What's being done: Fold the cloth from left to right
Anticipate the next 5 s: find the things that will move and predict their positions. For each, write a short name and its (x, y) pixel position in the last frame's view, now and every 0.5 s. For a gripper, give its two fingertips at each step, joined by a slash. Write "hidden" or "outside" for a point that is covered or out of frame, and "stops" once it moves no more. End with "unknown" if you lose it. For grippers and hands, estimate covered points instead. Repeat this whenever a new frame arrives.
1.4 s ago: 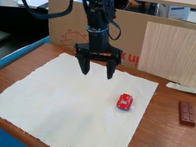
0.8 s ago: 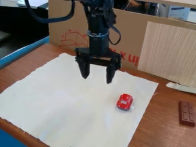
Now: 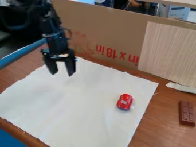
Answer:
white cloth: (77, 100) (77, 100) (77, 100) (77, 100) (77, 100) (77, 100) (77, 100) (77, 100) (80, 102) (86, 105) (96, 110)
black robot gripper: (54, 74)/(70, 76) (46, 73)/(62, 76) (39, 72)/(53, 77) (28, 71)/(41, 76) (20, 70)/(33, 76) (26, 76)/(37, 82) (31, 78)/(38, 82) (35, 79)/(37, 81) (37, 77)/(40, 79) (53, 81)/(56, 82) (82, 85)/(85, 87)

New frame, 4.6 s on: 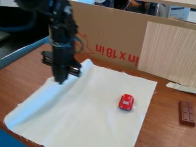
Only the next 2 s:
white cloth: (88, 106) (98, 111) (104, 114) (107, 113) (109, 113)
black robot gripper: (58, 82)/(61, 84) (87, 86)/(91, 88) (119, 92)/(123, 95) (132, 101)/(146, 108) (146, 109)/(169, 122)

